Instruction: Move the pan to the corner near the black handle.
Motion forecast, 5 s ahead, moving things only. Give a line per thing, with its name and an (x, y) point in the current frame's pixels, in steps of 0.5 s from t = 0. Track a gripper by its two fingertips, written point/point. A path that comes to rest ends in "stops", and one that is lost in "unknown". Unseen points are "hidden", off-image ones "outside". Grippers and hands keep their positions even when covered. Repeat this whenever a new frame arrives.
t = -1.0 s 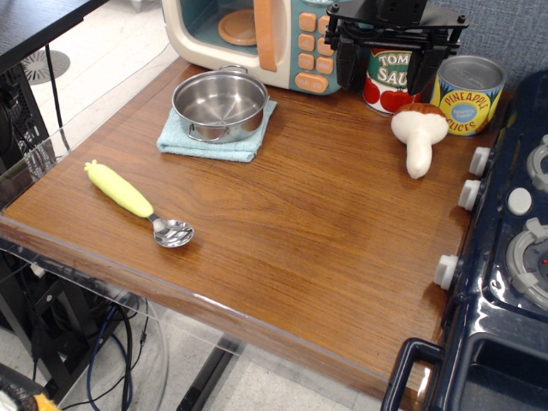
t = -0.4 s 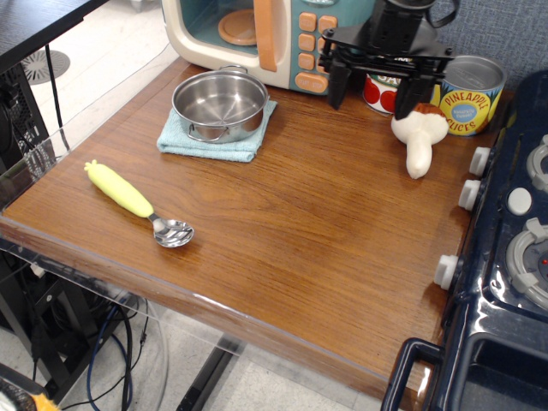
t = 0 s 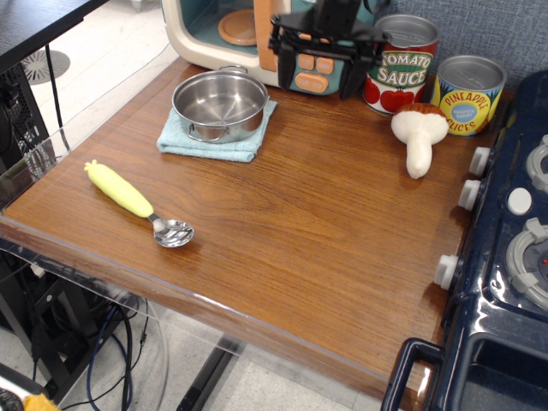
silver metal pan: (220, 105) (220, 105) (220, 105) (224, 107) (227, 114) (223, 100) (236, 120) (268, 212) (307, 271) (327, 279) (341, 277)
black robot gripper: (284, 89)/(345, 98) (266, 100)/(323, 108) (247, 110)/(301, 117) (255, 125)/(280, 135) (264, 128)/(277, 132) (263, 116)/(277, 121) (282, 141)/(296, 147) (314, 243)/(330, 251) (351, 313)/(367, 323) (364, 314)/(386, 327) (372, 301)/(405, 319)

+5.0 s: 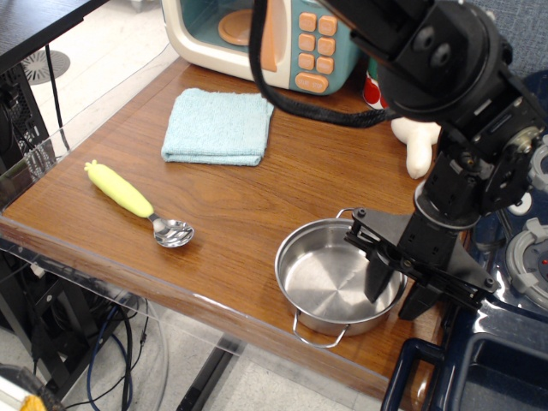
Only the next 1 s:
black robot gripper: (372, 301)/(405, 319) (351, 276)/(419, 311) (347, 208)/(427, 233)

